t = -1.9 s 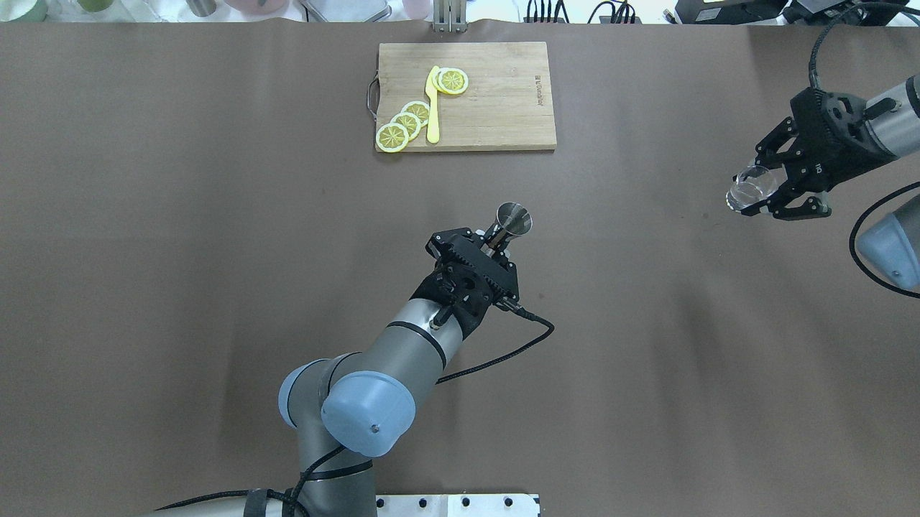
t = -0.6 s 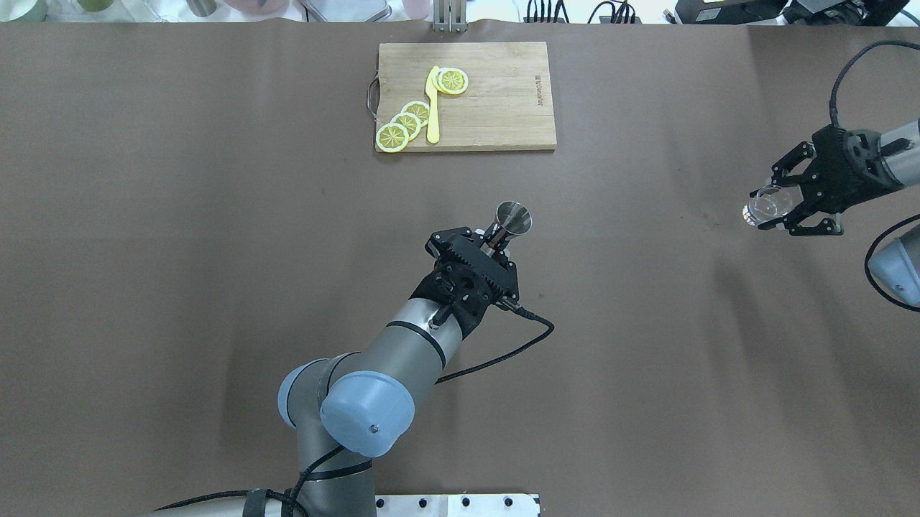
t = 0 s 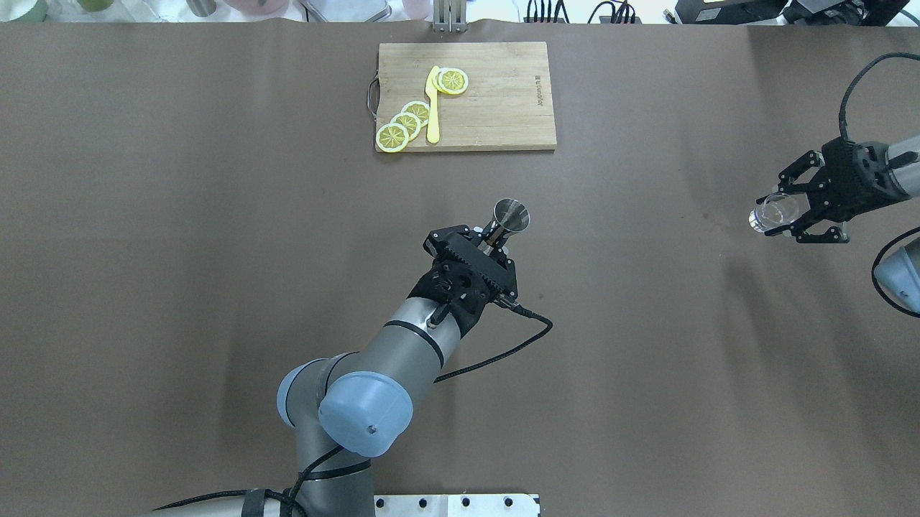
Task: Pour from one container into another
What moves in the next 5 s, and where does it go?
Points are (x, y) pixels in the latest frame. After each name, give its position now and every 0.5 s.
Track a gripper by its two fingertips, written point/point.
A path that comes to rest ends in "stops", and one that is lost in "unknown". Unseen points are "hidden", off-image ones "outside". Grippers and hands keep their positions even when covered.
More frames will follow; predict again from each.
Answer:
steel jigger: (507, 228) (460, 224) (406, 216) (330, 208) (259, 201) (222, 201) (184, 200) (142, 218) (134, 227) (143, 236) (144, 247)
small clear glass cup: (772, 215) (776, 220) (773, 223) (746, 227) (720, 234) (701, 252) (680, 265) (670, 271) (663, 274) stops
robot's left gripper: (494, 225)/(505, 234) (450, 217)/(462, 225) (402, 209)/(414, 216) (327, 199)/(339, 206) (259, 192)/(270, 198) (222, 190)/(233, 196) (187, 191)/(199, 196) (143, 212)/(155, 214) (137, 219)/(149, 220) (148, 228)/(159, 230) (146, 233)/(169, 237)
robot's right gripper: (772, 241)/(765, 213) (776, 245)/(769, 218) (775, 247)/(768, 220) (747, 243)/(742, 216) (719, 259)/(714, 232) (700, 274)/(695, 247) (681, 284)/(677, 257) (671, 290)/(667, 263) (663, 295)/(659, 268) (658, 298)/(655, 271) (660, 302)/(655, 265)

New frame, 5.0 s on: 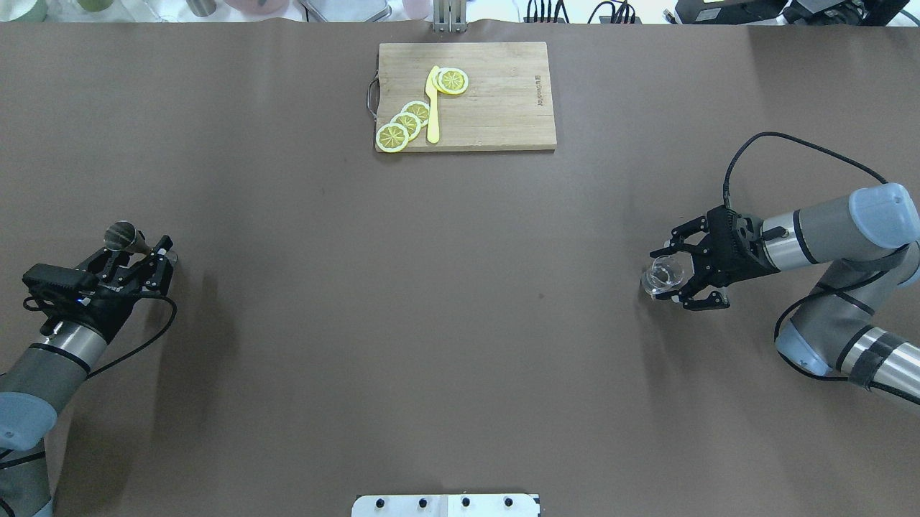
robot's left gripper: (148, 233)/(168, 237) (126, 238)/(176, 248) (102, 269)/(152, 284) (66, 286)/(117, 307) (25, 264)/(74, 283) outside outside outside outside outside outside
robot's right gripper: (660, 301)/(655, 266) (666, 305)/(660, 255) (679, 299)/(674, 248) (709, 316)/(706, 262) (779, 289)/(789, 239) (852, 239)/(881, 199) outside outside outside outside outside

